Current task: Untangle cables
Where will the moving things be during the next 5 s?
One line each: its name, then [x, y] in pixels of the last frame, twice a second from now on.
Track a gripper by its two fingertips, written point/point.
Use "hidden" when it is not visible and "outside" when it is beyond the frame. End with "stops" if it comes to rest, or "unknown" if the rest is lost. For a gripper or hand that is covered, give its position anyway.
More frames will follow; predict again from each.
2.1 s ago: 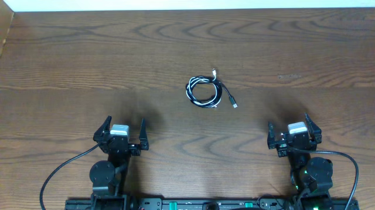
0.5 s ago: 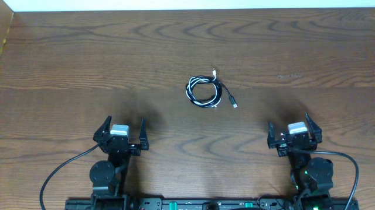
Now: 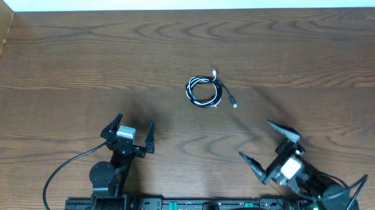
black cable: [208, 92] [208, 92] [208, 92] [208, 92] [208, 92] [208, 92] [208, 92] [208, 92] [208, 92] [204, 91] [195, 85]
coiled black cable: [204, 92] [204, 92] [204, 92] [204, 92] [204, 92] [204, 92] [204, 92] [204, 92] [204, 92] [200, 91] [195, 85]
white cable: [203, 90] [203, 90] [203, 90] [203, 90] [203, 90] [203, 90] [203, 90] [203, 90] [203, 90] [201, 90] [197, 85]
robot's left gripper: [122, 115]/[153, 123] [112, 105]/[147, 115] [126, 87]/[157, 98] [144, 86]/[169, 92] [154, 94]/[180, 96] [166, 98]/[186, 95] [176, 100]/[190, 96] [183, 103]/[195, 98] [185, 100]/[194, 96] [190, 100]/[191, 99] [194, 76]/[195, 75]
robot's right gripper: [241, 153]/[265, 123] [246, 143]/[274, 115] [256, 126]/[287, 99] [236, 119]/[251, 90] [217, 97]/[241, 88] [216, 90]/[242, 93] [216, 92]/[241, 97] [216, 92]/[241, 96] [216, 92]/[241, 97] [216, 92]/[241, 97] [214, 86]/[239, 91]

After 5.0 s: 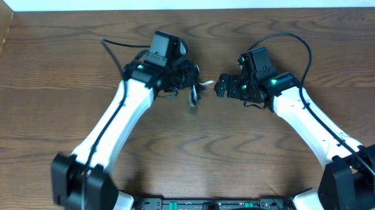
black cable: [195, 85] [198, 83] [202, 83] [203, 90] [209, 99] [210, 106] [213, 113] [213, 113] [210, 110] [204, 103] [191, 89]
coiled black cable: [195, 85] [198, 82] [202, 82] [206, 90] [210, 98] [209, 105] [212, 110] [212, 110] [210, 107] [203, 100] [186, 81]
white cable: [197, 85] [198, 80] [204, 80] [206, 88] [211, 97] [210, 104] [212, 110] [212, 110] [209, 107] [203, 100] [186, 81]
robot's left gripper: [195, 76]/[195, 76] [194, 74]/[195, 74] [205, 74]/[206, 74] [210, 77]/[210, 76] [210, 77]/[211, 77] [210, 77]/[211, 77] [197, 85]/[198, 85] [156, 87]/[171, 79] [144, 91]/[159, 82] [147, 91]/[162, 82] [179, 85]/[191, 79]
robot's right gripper: [215, 86]/[240, 91] [197, 85]/[217, 86] [206, 71]/[219, 75] [211, 68]/[218, 71] [208, 74]/[216, 78] [209, 83]/[215, 85] [216, 90]/[229, 93] [207, 90]/[220, 93] [198, 96]/[205, 98] [200, 85]/[200, 85] [203, 73]/[203, 73]

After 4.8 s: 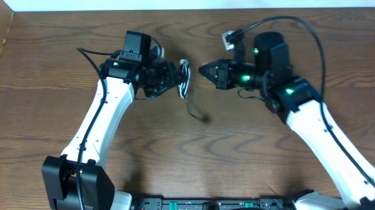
black cable: [189, 86] [195, 93] [193, 93] [196, 88] [206, 86] [224, 70] [247, 44] [247, 57] [237, 80] [230, 93] [223, 105]
coiled black cable: [184, 79] [189, 84] [187, 83] [194, 85] [204, 92] [222, 74] [244, 37] [236, 69] [220, 111] [212, 130] [204, 149]
white cable: [184, 79] [190, 85] [187, 85] [193, 85] [204, 92] [222, 73] [244, 34] [240, 60] [227, 99] [219, 119] [210, 139]
robot's left gripper: [172, 86]/[186, 79] [168, 92]/[182, 85] [147, 97]/[162, 89] [147, 97]/[162, 88] [162, 93]/[178, 82] [163, 94]/[180, 83] [161, 95]/[178, 84] [159, 94]/[175, 82] [159, 94]/[175, 83] [159, 94]/[175, 82] [166, 89]/[185, 81]
robot's right gripper: [201, 70]/[201, 70] [210, 75]/[217, 76] [197, 84]/[214, 86] [199, 87]/[199, 87] [204, 59]/[204, 59] [234, 49]/[234, 49] outside [234, 10]/[234, 10] [258, 18]/[258, 18] outside [260, 16]/[260, 16]

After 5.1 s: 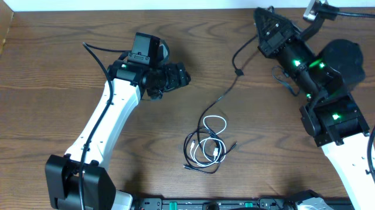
black cable: [221, 108] [217, 101] [214, 96] [216, 90] [216, 72] [196, 52] [196, 41] [172, 36] [162, 25] [134, 19] [89, 42]
coiled black cable: [203, 152] [203, 152] [203, 152] [203, 152] [203, 148] [206, 135] stops
white cable: [209, 143] [209, 143] [209, 143] [209, 143] [210, 140] [213, 131] stops
robot's left gripper: [168, 86]/[189, 78] [191, 74]/[210, 71] [199, 70]/[210, 73] [205, 71]/[205, 71] [208, 28]/[208, 28] outside outside outside outside outside [20, 23]/[33, 7]
robot's right gripper: [256, 12]/[256, 12] [242, 23]/[242, 23] [238, 30]/[238, 30] [255, 19]/[255, 19] [256, 39]/[269, 42] [268, 61]/[293, 70] [271, 70]/[298, 81] [268, 72]/[294, 84] [265, 73]/[291, 85] [264, 73]/[289, 85] [258, 74]/[283, 85]

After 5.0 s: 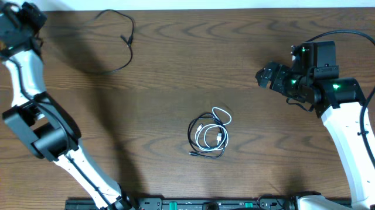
black cable: [89, 42] [87, 44] [87, 44] [87, 44] [87, 44] [87, 44] [91, 40] [95, 34] stops
robot's left gripper: [20, 23]/[33, 7] [29, 35]/[43, 23] [92, 36]/[110, 29] [89, 60]/[111, 53] [88, 79]/[105, 62] [93, 85]/[104, 70] [100, 65]/[101, 63] [100, 62]/[107, 48] [104, 38]/[117, 23] [130, 32]/[147, 29] [131, 32]/[145, 30]
robot's right gripper: [258, 74]/[283, 85] [253, 76]/[278, 86] [243, 79]/[269, 87] stops

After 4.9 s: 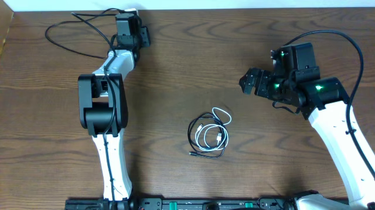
black cable: [94, 34] [94, 34] [94, 34] [95, 35] [93, 38] [70, 43] [64, 44] stops
robot's left gripper: [130, 32]/[144, 30] [134, 34]/[147, 33] [140, 37]/[142, 37] [136, 20]/[137, 20] [115, 30]/[115, 29] [92, 46]/[93, 46] [88, 53]/[99, 46] [84, 60]/[97, 51] [135, 63]/[154, 54] [168, 89]/[188, 81] [173, 96]/[197, 84]
robot's right gripper: [241, 81]/[268, 89] [238, 82]/[265, 90] [234, 85]/[261, 91] [234, 85]/[261, 92] [234, 86]/[261, 93] [234, 86]/[261, 93] [234, 86]/[261, 92] [234, 85]/[261, 92] [238, 86]/[266, 93] [275, 80]/[303, 93] [301, 79]/[331, 94]

